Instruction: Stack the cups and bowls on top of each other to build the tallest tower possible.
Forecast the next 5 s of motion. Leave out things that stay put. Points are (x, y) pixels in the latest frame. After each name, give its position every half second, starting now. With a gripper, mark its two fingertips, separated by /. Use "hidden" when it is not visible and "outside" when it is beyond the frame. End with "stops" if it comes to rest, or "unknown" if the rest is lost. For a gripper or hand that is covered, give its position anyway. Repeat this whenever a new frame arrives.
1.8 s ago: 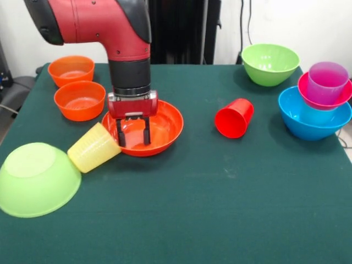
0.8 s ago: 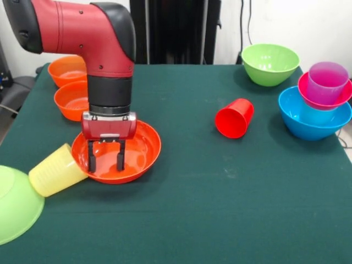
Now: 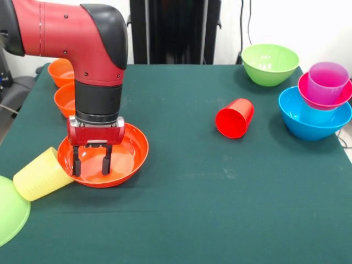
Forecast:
shallow orange dish: (103, 154) (100, 154) (97, 153) (96, 152) (90, 149) (81, 143) (76, 133) (75, 127) (76, 124) (78, 122) (80, 121)
yellow cup: (43, 174) (40, 175) (39, 175) (37, 175) (34, 175) (31, 174) (32, 172) (34, 173) stops
small orange bowl: (80, 101) (80, 101) (80, 101) (80, 101) (80, 101) (80, 100) (80, 97) (80, 91) (81, 89) stops
gripper: (104, 174)/(83, 175) (101, 174)/(80, 175) (99, 173)/(78, 174) (97, 172)/(76, 173) (93, 170)/(72, 171) (84, 163)/(64, 163) (80, 155)/(60, 154) (78, 145)/(59, 145) (80, 142)/(61, 142) (82, 139)/(63, 139) (84, 138)/(66, 138)

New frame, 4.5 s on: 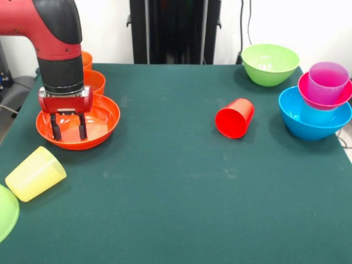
shallow orange dish: (78, 122) (80, 120) (82, 120) (90, 118) (106, 117) (129, 116) (145, 113) (151, 111) (154, 111) (156, 112) (159, 112)
gripper: (82, 139)/(64, 139) (84, 138)/(66, 138) (85, 137)/(67, 138) (94, 135)/(75, 136) (109, 135)/(91, 136) (136, 133)/(118, 134) (155, 129)/(138, 127) (160, 127)/(143, 124) (163, 127)/(146, 123) (165, 127)/(148, 123) (167, 128)/(150, 123)

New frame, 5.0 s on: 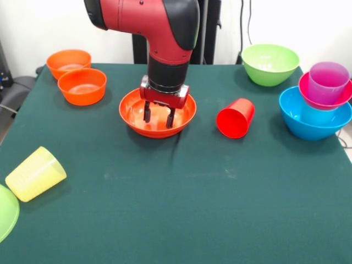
shallow orange dish: (158, 112) (168, 115) (177, 117) (184, 119) (195, 120) (202, 120) (209, 121) (217, 122) (222, 125) (221, 125) (172, 114)
red cup: (234, 118) (234, 118) (236, 119) (241, 120) (250, 123) (257, 124) (264, 125) (272, 126) (276, 127) (276, 127) (266, 127)
gripper: (166, 128)/(150, 123) (174, 129)/(158, 125) (192, 133)/(176, 128) (203, 132)/(186, 128) (215, 131)/(198, 127) (223, 128)/(206, 124) (231, 132)/(214, 127) (234, 135)/(217, 130) (239, 139)/(222, 133) (239, 139)/(222, 133) (201, 131)/(185, 124)

